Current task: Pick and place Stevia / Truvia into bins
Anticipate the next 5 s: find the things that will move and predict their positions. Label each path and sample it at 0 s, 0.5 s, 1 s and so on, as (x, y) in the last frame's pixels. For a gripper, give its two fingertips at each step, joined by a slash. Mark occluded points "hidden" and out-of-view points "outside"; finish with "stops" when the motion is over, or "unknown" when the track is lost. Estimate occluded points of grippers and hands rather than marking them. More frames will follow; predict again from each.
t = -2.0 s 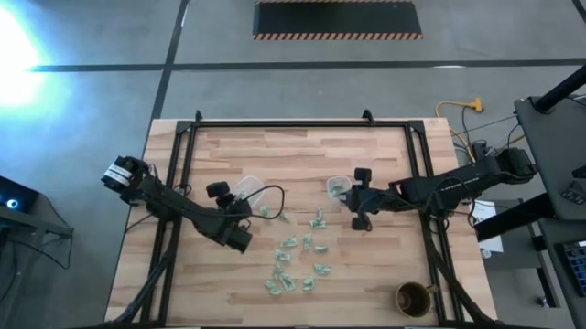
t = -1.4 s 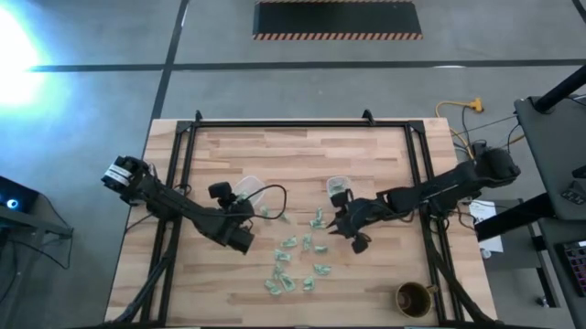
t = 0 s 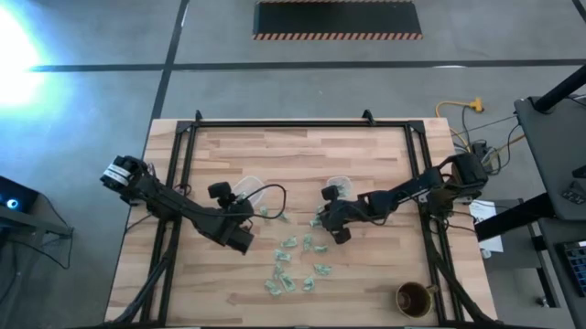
green sweetener packet: (320, 212) (320, 212) (318, 208) (337, 192) stops
robot's left gripper: (239, 196)/(242, 203) (239, 196)/(242, 203) (239, 196)/(242, 203) (239, 196)/(242, 203) (240, 196)/(243, 203) (254, 202)/(256, 210) (279, 218)/(279, 226) (284, 209)/(284, 217) (285, 211)/(284, 218) (285, 213)/(285, 214) (285, 197)/(285, 197)
robot's right gripper: (319, 217)/(319, 215) (319, 216)/(319, 216) (317, 208)/(317, 208) (337, 191)/(337, 191) (341, 185)/(341, 184) (341, 187)/(342, 181) (340, 191)/(340, 186) stops

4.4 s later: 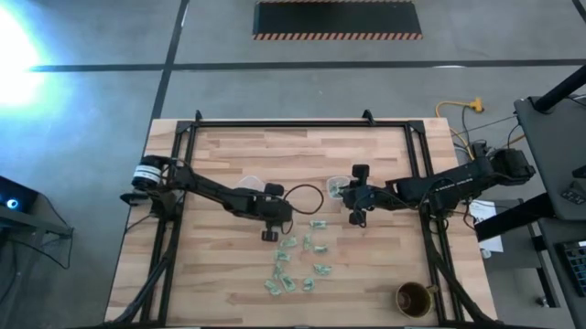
robot's left gripper: (284, 213)/(284, 215) (285, 200)/(286, 200) (258, 190)/(259, 190) (244, 190)/(244, 191) (243, 191)/(245, 195) stops
robot's right gripper: (340, 192)/(340, 189) (340, 192)/(340, 189) (340, 192)/(341, 189) (340, 192)/(340, 190) (340, 193)/(340, 190) (335, 216)/(334, 213) (328, 229)/(327, 226) (318, 229)/(315, 221) stops

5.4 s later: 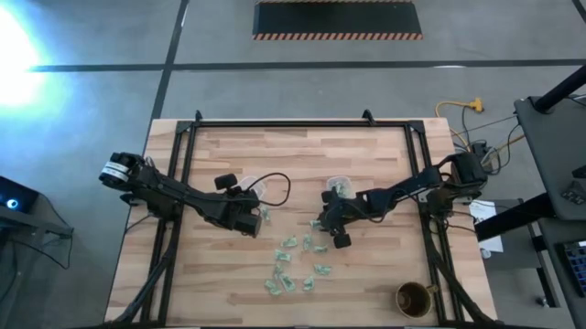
green sweetener packet: (318, 224) (318, 224) (318, 224) (318, 224) (317, 224) (316, 224) (315, 224) (315, 225) (318, 221) (331, 201) (342, 185)
robot's right gripper: (320, 230)/(318, 221) (320, 229)/(318, 221) (320, 230)/(317, 221) (318, 230)/(316, 221) (318, 230)/(316, 221) (315, 231)/(313, 222) (317, 230)/(315, 223) (316, 227)/(315, 225) (317, 226)/(316, 224) (334, 196)/(334, 195) (345, 182)/(346, 180)

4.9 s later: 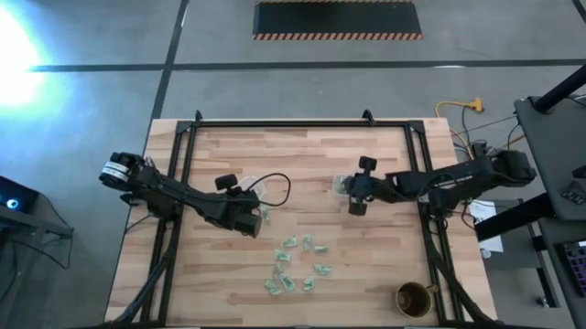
robot's left gripper: (245, 191)/(247, 198) (245, 191)/(247, 198) (245, 191)/(247, 198) (253, 196)/(256, 203) (271, 214)/(270, 221) (274, 219)/(271, 225) (271, 214)/(268, 220) (269, 213)/(267, 219) (268, 213)/(266, 219) (267, 215)/(266, 217) (270, 216)/(270, 216)
robot's right gripper: (346, 183)/(346, 181) (345, 184)/(345, 181) (345, 185)/(346, 178) (347, 186)/(348, 180) (347, 194)/(348, 189) stops

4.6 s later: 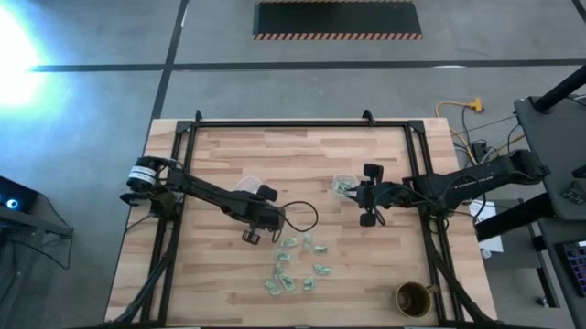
robot's left gripper: (267, 215)/(266, 216) (272, 216)/(272, 216) (273, 206)/(273, 206) (252, 200)/(252, 200) (243, 198)/(243, 198) (243, 194)/(243, 198) (250, 198)/(250, 203) (266, 211)/(266, 216) (266, 217)/(266, 223) stops
robot's right gripper: (347, 195)/(347, 192) (347, 195)/(347, 192) (347, 195)/(347, 192) (347, 195)/(347, 192) (347, 195)/(347, 192) (347, 195)/(347, 192) (342, 217)/(341, 214) (345, 240)/(343, 237) (329, 252)/(328, 249) (325, 255)/(321, 247) (326, 252)/(323, 246)

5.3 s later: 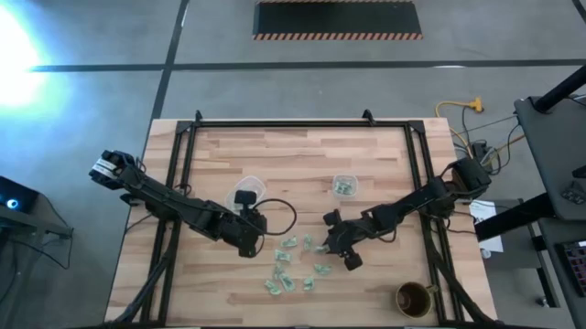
green sweetener packet: (320, 249) (321, 247) (323, 244) (331, 227) (342, 200) (344, 187) stops
robot's left gripper: (265, 218)/(266, 223) (265, 218)/(266, 223) (265, 218)/(265, 223) (265, 217)/(265, 222) (267, 217)/(267, 223) (267, 217)/(267, 222) (267, 217)/(267, 222) (276, 224)/(276, 229) (281, 234)/(281, 239) (284, 237)/(284, 242) (286, 240)/(286, 245)
robot's right gripper: (327, 252)/(324, 246) (326, 249)/(325, 246) (326, 245)/(326, 245) (330, 229)/(330, 229) (343, 197)/(343, 197) (348, 188)/(348, 188) (347, 187)/(348, 183) (345, 191)/(346, 185) (344, 210)/(343, 205) stops

